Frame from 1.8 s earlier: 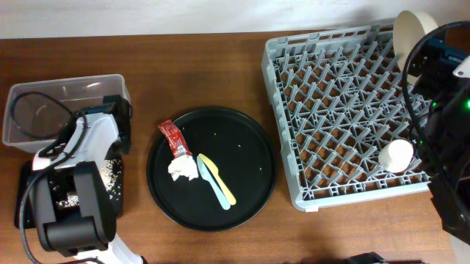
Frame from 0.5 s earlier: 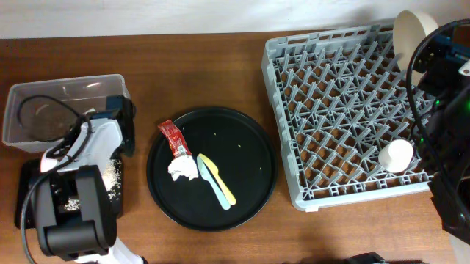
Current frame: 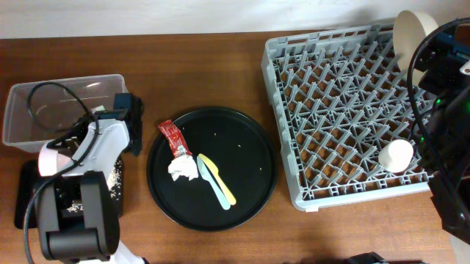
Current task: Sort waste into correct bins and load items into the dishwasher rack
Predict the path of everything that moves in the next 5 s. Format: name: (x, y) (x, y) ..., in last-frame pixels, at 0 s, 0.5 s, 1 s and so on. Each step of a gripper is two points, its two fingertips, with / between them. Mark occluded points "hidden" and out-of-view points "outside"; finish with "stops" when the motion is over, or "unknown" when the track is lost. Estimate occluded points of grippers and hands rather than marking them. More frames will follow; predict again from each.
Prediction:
pink bowl: (60, 158) (101, 175) (142, 156) (187, 146) (225, 144) (224, 145) (223, 146) (223, 147) hidden hidden (358, 50)
robot's left gripper: (48, 147)/(48, 147) (78, 168)/(78, 168) (86, 147)/(86, 147) (186, 143)/(186, 143) (186, 146)/(206, 150) (55, 118)/(108, 110) (32, 141)/(92, 128) stops
robot's right gripper: (455, 24)/outside (456, 23)/outside (395, 36)/(460, 43) (319, 71)/(367, 60) (283, 87)/(316, 84) (237, 135)/(259, 128) (241, 140)/(245, 139) (243, 134)/(243, 134) (279, 93)/(279, 93) (362, 39)/(362, 39) (362, 43)/(362, 43)

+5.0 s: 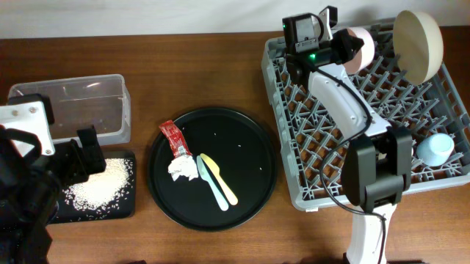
pink bowl: (358, 50) (356, 58) (352, 62) (350, 61) (334, 72) (330, 73) (327, 75) stops
robot's left gripper: (33, 142)/(93, 130) (34, 144)/(93, 131) (50, 178)/(106, 166) (53, 188)/(109, 176) stops
robot's right gripper: (362, 43)/(362, 43) (359, 52)/(360, 52) (355, 56)/(355, 56) (352, 57)/(353, 57) (328, 61)/(333, 58) (293, 72)/(308, 59) (251, 87)/(276, 77) (222, 167)/(235, 159) (216, 187)/(226, 176) (215, 183)/(223, 174) (219, 182)/(224, 177)

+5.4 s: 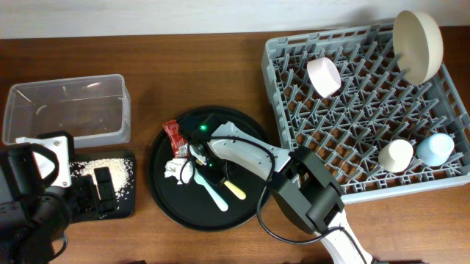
yellow plastic knife: (222, 179) (231, 168) (262, 141) (293, 114) (294, 116) (292, 120) stops
crumpled white napkin: (179, 171) (179, 171) (179, 171) (179, 171) (179, 171) (179, 171) (179, 171) (177, 173) (174, 177) stops
robot's right gripper: (222, 180)/(223, 179) (232, 166)/(233, 165) (245, 120)/(245, 120) (301, 93)/(301, 93) (277, 109)/(292, 106) (204, 187)/(214, 175) (205, 198)/(212, 184) (204, 198)/(210, 184) (211, 183)/(213, 180) (228, 172)/(232, 166) (209, 189)/(217, 175)

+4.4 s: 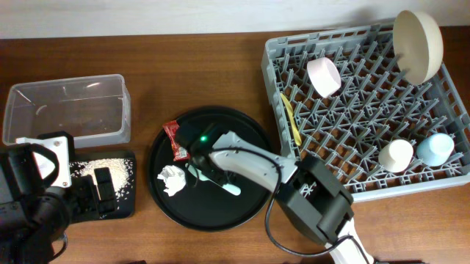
light blue plastic fork: (213, 180) (213, 180) (212, 180) (214, 178) (216, 176) (214, 177) (212, 175) (222, 154) (255, 117) (299, 95) hidden
robot's right gripper: (227, 171)/(229, 168) (209, 185)/(217, 172) (208, 192)/(214, 180) (216, 180)/(219, 174) (221, 157)/(227, 147) (212, 193)/(216, 178) (214, 184)/(215, 180) (217, 162)/(219, 159) (262, 85)/(266, 82) (288, 93)/(295, 92) (270, 96)/(289, 92)

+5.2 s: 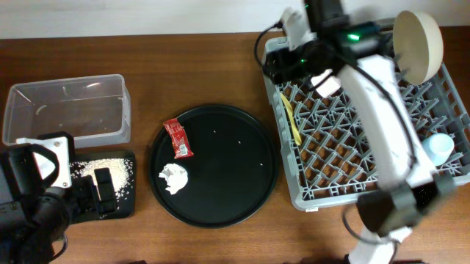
red wrapper: (178, 138) (178, 138) (178, 138) (178, 138) (178, 138) (177, 140) (172, 139) (123, 116) (90, 110) (87, 114) (87, 114)
robot's left gripper: (54, 191)/(110, 178) (54, 191)/(110, 178) (51, 191)/(108, 179) (120, 129)/(161, 127) (172, 140)/(200, 138) (163, 148)/(196, 146) (178, 153)/(178, 153) (123, 104)/(126, 103) (77, 111)/(113, 96) (129, 128)/(161, 122) (160, 174)/(196, 176)
robot's right gripper: (265, 67)/(291, 60) (269, 62)/(306, 49) stops

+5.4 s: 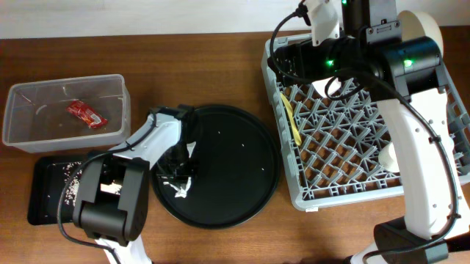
red wrapper: (87, 114) (87, 114) (84, 110) (81, 106) (81, 106) (81, 106) (81, 106) (81, 106) (81, 106) hidden hidden
crumpled white napkin: (178, 183) (114, 120) (102, 115) (102, 123) stops
robot's left gripper: (182, 189)/(182, 189) (114, 107)/(118, 106) (73, 127)/(106, 113) (33, 117)/(80, 93) (33, 114)/(80, 90) (33, 114)/(80, 90) (34, 114)/(81, 90) (34, 114)/(81, 90) (34, 114)/(81, 90) (42, 93)/(91, 73) (80, 96)/(128, 85)
robot's right gripper: (270, 62)/(306, 50) (270, 62)/(306, 50) (270, 62)/(306, 50) (270, 62)/(306, 50) (270, 63)/(306, 50) (289, 71)/(330, 42) (303, 160)/(339, 138) (309, 172)/(346, 155) stops

